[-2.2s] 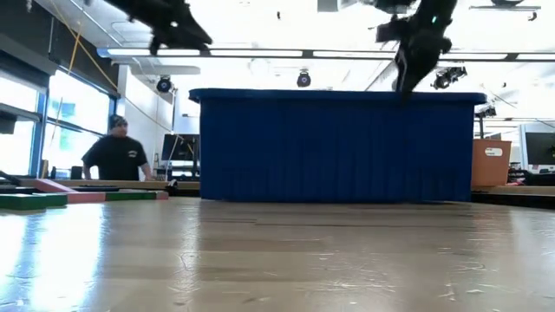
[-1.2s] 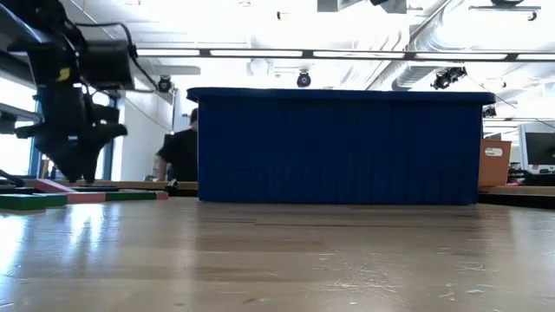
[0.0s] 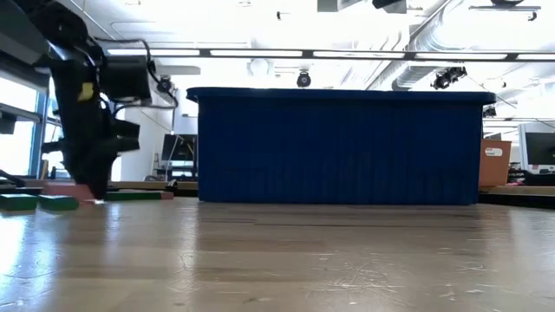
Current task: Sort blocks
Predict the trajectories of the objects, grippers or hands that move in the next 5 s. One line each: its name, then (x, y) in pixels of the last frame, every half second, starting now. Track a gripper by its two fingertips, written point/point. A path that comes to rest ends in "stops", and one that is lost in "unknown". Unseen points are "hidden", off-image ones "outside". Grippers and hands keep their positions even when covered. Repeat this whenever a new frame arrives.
pink block: (69, 192) (154, 61) hidden hidden hidden hidden hidden hidden hidden hidden hidden
green block: (57, 203) (69, 205) stops
left gripper: (86, 196)/(101, 198) (163, 62)/(178, 56) outside outside outside outside outside outside outside outside outside
right gripper: outside outside outside outside outside outside outside (355, 146)/(363, 147) (355, 171)/(365, 172) (361, 167)/(376, 168) (361, 124)/(377, 125)

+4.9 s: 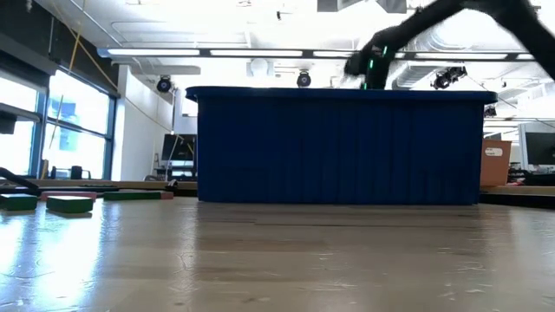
blue plastic bin: (339, 146) (339, 146) (339, 146) (339, 146) (343, 145) (346, 144) (349, 143) (350, 142) (351, 142) (352, 142) (345, 145)
pink block: (68, 197) (68, 197) (68, 197) (68, 197) (65, 197) (62, 198) (59, 198) stops
left gripper: outside outside outside (74, 180)/(79, 179) (56, 186)/(62, 185) (38, 191)/(44, 192) (21, 197)/(27, 198) (25, 198)/(32, 199) (30, 200)/(36, 201) (34, 201)/(40, 203) (35, 202)/(41, 203)
right gripper: (357, 130)/(374, 132) (375, 99)/(388, 100) (393, 69)/(403, 69) (411, 38)/(417, 37) (411, 38)/(417, 37) (411, 38)/(417, 37) (411, 38)/(417, 37) (363, 54)/(369, 55) (315, 69)/(321, 73) (276, 82)/(282, 88) (277, 91)/(284, 95)

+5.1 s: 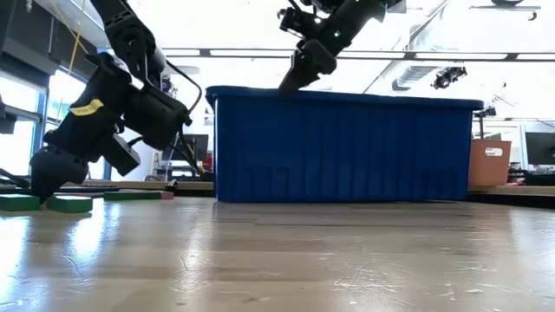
pink block: (57, 200) (57, 200) (80, 200) (92, 194) (66, 199) (68, 199) (68, 199) (70, 199) (132, 72) hidden hidden
left gripper: (35, 202)/(41, 204) (35, 204)/(41, 205) (68, 191)/(73, 192) (92, 194)/(97, 196) (101, 204)/(107, 205) (105, 196)/(109, 196) (75, 197)/(80, 198) (74, 201)/(81, 203) (131, 72)/(140, 64) outside outside
right gripper: (277, 93)/(284, 97) (277, 87)/(283, 89) (287, 30)/(291, 32) outside outside outside outside outside outside outside outside

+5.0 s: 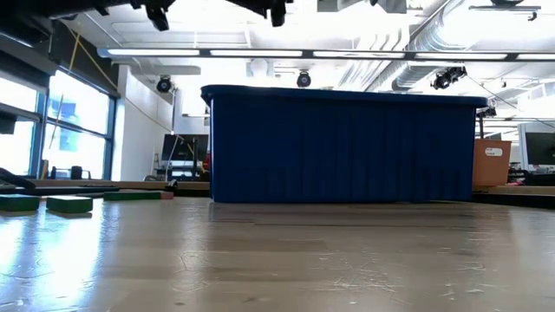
pink block: hidden (217, 1) (253, 2) hidden hidden hidden hidden hidden hidden hidden hidden
left gripper: outside outside outside (214, 36)/(211, 16) (214, 40)/(213, 23) (214, 40)/(213, 23) (214, 40)/(213, 23) (214, 40)/(213, 23) (212, 42)/(213, 23) (164, 109)/(175, 107) (147, 165)/(157, 170)
right gripper: outside (212, 1)/(213, 5) (269, 24)/(273, 28) (334, 82)/(343, 87) (341, 140)/(349, 143) (340, 166)/(349, 169) (343, 177)/(354, 179) (338, 159)/(356, 160) (349, 85)/(361, 84) (337, 17)/(347, 23) outside

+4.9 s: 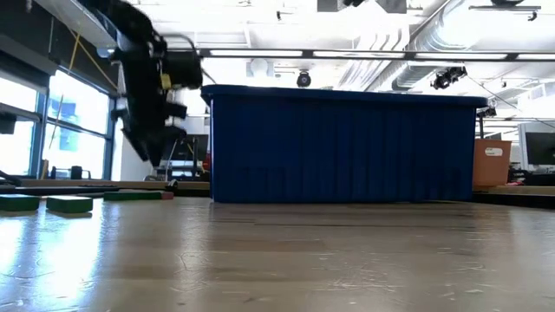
pink block: (163, 196) (163, 196) (164, 197) (162, 200) (195, 208) (212, 208) (212, 208) (212, 207) (222, 204) (229, 202) (230, 202)
green block: (133, 196) (133, 196) (129, 196) (121, 196) (114, 196) stops
left gripper: (146, 161)/(156, 167) (152, 180)/(159, 182) (156, 191)/(161, 191) (155, 194)/(160, 193) (189, 185)/(196, 183) (214, 103)/(220, 98) (175, 115)/(181, 109) (150, 123)/(157, 117) (128, 110)/(135, 104) (117, 105)/(124, 98) (117, 111)/(125, 105)
right gripper: outside outside outside outside outside (343, 28)/(347, 30) (245, 95)/(265, 105) (193, 165)/(224, 172) (224, 206)/(250, 203) (247, 193)/(263, 190) (241, 159)/(250, 162)

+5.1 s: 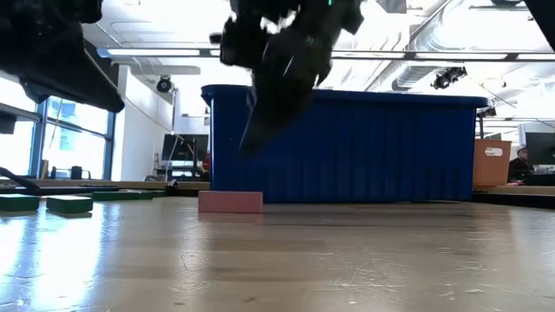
pink block: (231, 202) (231, 202) (258, 144) (292, 71) (312, 27) hidden hidden hidden hidden hidden hidden
left gripper: (117, 113)/(125, 107) (127, 118)/(135, 112) (132, 118)/(140, 111) (136, 116)/(143, 109) (143, 120)/(150, 113) (157, 130)/(163, 125) (170, 141)/(176, 137) (166, 136)/(173, 132) (161, 130)/(170, 126) (152, 133)/(162, 131) (127, 165)/(139, 165)
right gripper: (240, 152)/(247, 156) (227, 173)/(235, 177) (254, 127)/(262, 132) (290, 65)/(299, 70) (317, 53)/(327, 57) (330, 115)/(340, 118) (343, 177)/(354, 179) (342, 126)/(351, 129) (340, 75)/(349, 80) (338, 35)/(347, 41) outside

